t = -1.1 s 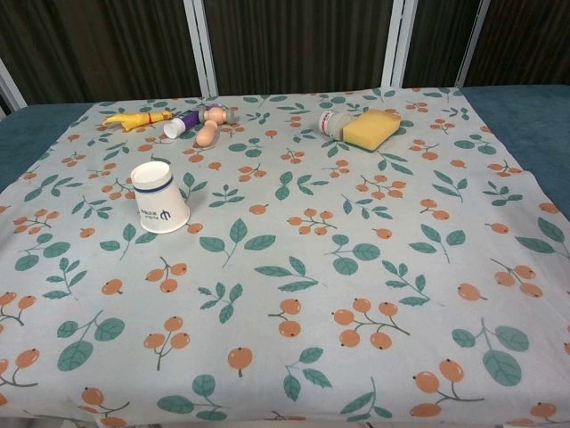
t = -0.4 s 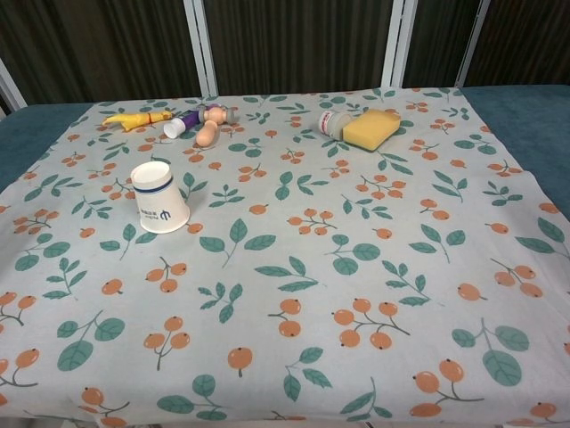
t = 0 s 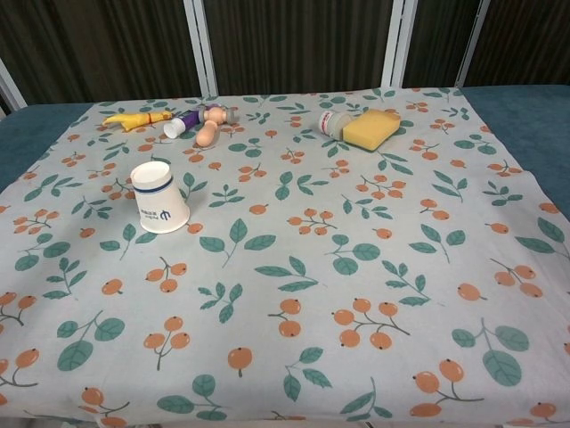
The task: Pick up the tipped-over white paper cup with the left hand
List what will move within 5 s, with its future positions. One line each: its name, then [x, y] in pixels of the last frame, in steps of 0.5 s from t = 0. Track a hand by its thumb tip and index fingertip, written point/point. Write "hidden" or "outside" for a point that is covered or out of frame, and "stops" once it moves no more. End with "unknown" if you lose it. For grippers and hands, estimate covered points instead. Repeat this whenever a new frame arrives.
white paper cup: [159, 198] [159, 198] [159, 198] [159, 198] [159, 198] [159, 199] [184, 181] [199, 174] [190, 195] [185, 204] [185, 204]
left robot hand: outside [76, 160]/[136, 91] [120, 181]/[180, 129] [144, 195]/[203, 154] [150, 203]/[196, 176] [147, 204]/[177, 189] [174, 186]/[196, 167] [188, 178]/[205, 152] [179, 199]/[202, 161] [170, 206]/[209, 139] [174, 209]/[232, 156]

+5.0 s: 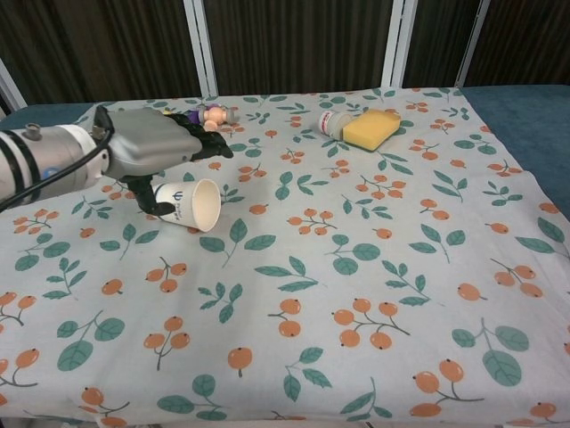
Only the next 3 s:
white paper cup: [185, 204] [185, 204] [182, 206] [186, 196] [198, 173] [182, 173] [180, 184]
left robot hand: [174, 209]/[232, 156] [183, 226]/[239, 182] [178, 226]/[224, 192] [189, 208]/[218, 186] [202, 182]/[224, 155] [182, 173]/[198, 137] [179, 185]/[193, 127]

